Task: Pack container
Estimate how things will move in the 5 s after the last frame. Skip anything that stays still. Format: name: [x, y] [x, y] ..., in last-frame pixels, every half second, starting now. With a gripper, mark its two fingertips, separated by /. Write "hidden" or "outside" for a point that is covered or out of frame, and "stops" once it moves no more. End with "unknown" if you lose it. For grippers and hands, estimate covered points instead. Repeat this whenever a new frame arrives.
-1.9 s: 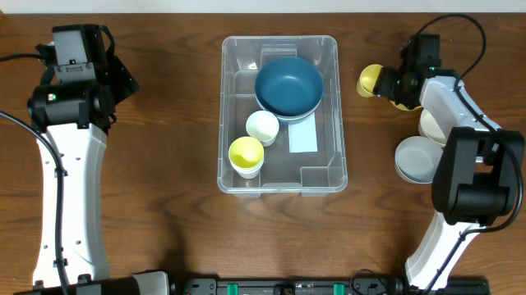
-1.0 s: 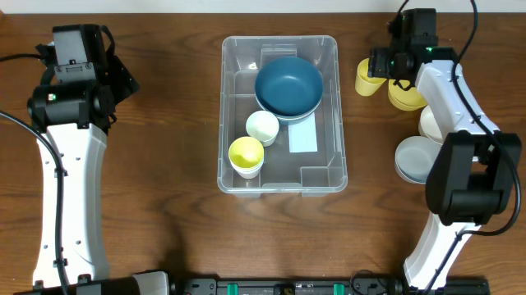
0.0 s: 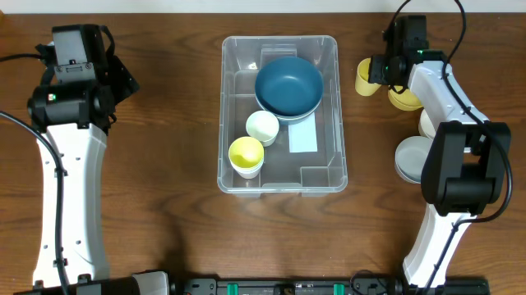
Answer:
yellow cup: [370, 77] [370, 77] [370, 76] [343, 83] [299, 96] [264, 110] [264, 111] [264, 112] [263, 116] [262, 123] [262, 126]
robot's right gripper: [373, 71]/[388, 72] [380, 72]/[389, 74] [385, 73]/[385, 73] [393, 53]/[393, 53] [325, 69]/[325, 69] [281, 102]/[281, 102] [281, 106]/[281, 106] [282, 105]/[282, 105] [279, 108]/[280, 108] [270, 111]/[287, 105] [282, 114]/[297, 109]

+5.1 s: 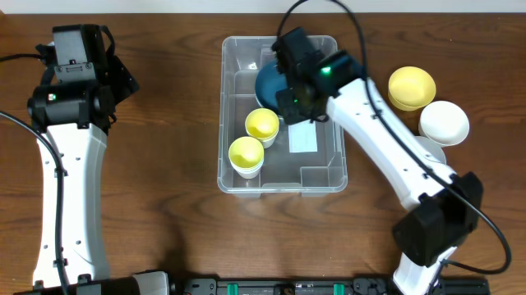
robot's right gripper: [289, 112]/[304, 107] [302, 121]/[302, 121] [279, 127]/[279, 127] [276, 132]/[276, 132] [279, 141]/[279, 141] [278, 140]/[278, 140] [278, 141]/[279, 141] [290, 139]/[293, 138] [277, 167]/[288, 154] [263, 180]/[276, 159] [250, 187]/[267, 156]

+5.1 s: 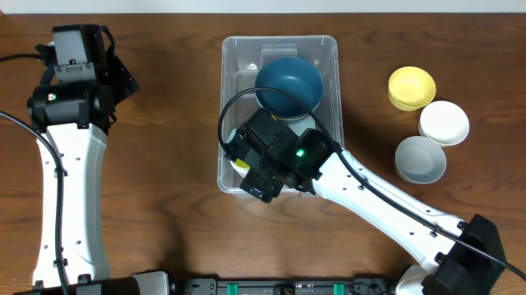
yellow and white cup stack: [247, 157] [247, 157] [247, 157] [247, 157] [247, 157] [247, 157] [247, 159] [247, 163] [249, 168] [245, 169] [243, 166]
robot's right gripper: [250, 186]/[267, 155] [250, 182]/[263, 153] [256, 178]/[254, 151] [257, 174]/[256, 159] [251, 160]/[255, 156] [255, 161]/[267, 156] [254, 162]/[272, 158] [259, 163]/[265, 161] [266, 166]/[266, 166] [262, 162]/[262, 162] [253, 167]/[269, 162]

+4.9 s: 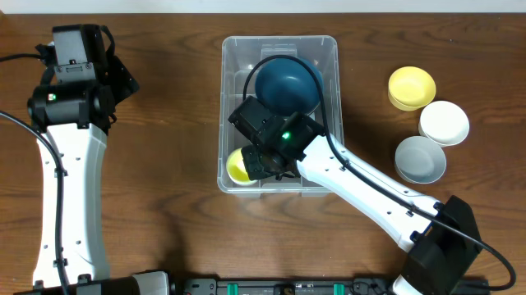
robot's right gripper: [255, 166]/[266, 163] [243, 156]/[262, 149] [316, 134]/[316, 134] [312, 128]/[312, 128] [304, 132]/[304, 132] [285, 132]/[285, 132] [282, 130]/[282, 130] [276, 128]/[276, 128] [278, 133]/[278, 133] [347, 123]/[351, 123] [459, 155]/[462, 156]

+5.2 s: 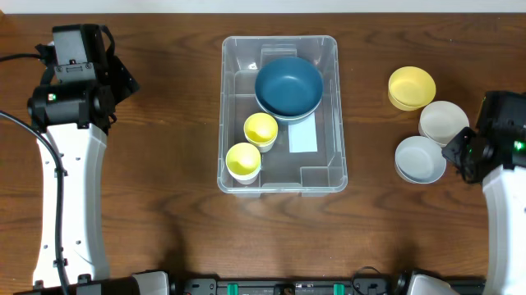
light grey bowl: [420, 160] [420, 160] [420, 160] [420, 160] [419, 157] [413, 145] [406, 132] [345, 116] [323, 129] [301, 142] [300, 149]
robot's right gripper: [467, 159]/[468, 159] [455, 162]/[464, 170] [436, 158]/[455, 173] [434, 165]/[445, 173] [438, 169]/[439, 170] [432, 166]/[432, 166] [427, 140]/[427, 141] [366, 114]/[367, 114] [327, 127]/[328, 126] [316, 137]/[316, 136] [310, 139]/[320, 137]

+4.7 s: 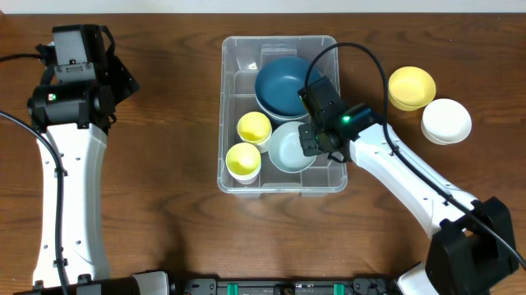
light grey bowl: [293, 147] [305, 150] stops
white bowl: [446, 121] [446, 121] [446, 121] [446, 121] [446, 121] [446, 121] [446, 121] [446, 121] [446, 125] [433, 133] [398, 122]
robot's right gripper: [315, 139]/[316, 138] [309, 138]/[321, 135] [365, 107]/[391, 109] [472, 111]/[504, 135] [463, 134]/[483, 158] [454, 135]/[471, 153] [459, 137]/[473, 151] [454, 135]/[468, 149] [452, 138]/[459, 146] [457, 148]/[458, 149] [442, 117]/[442, 117]

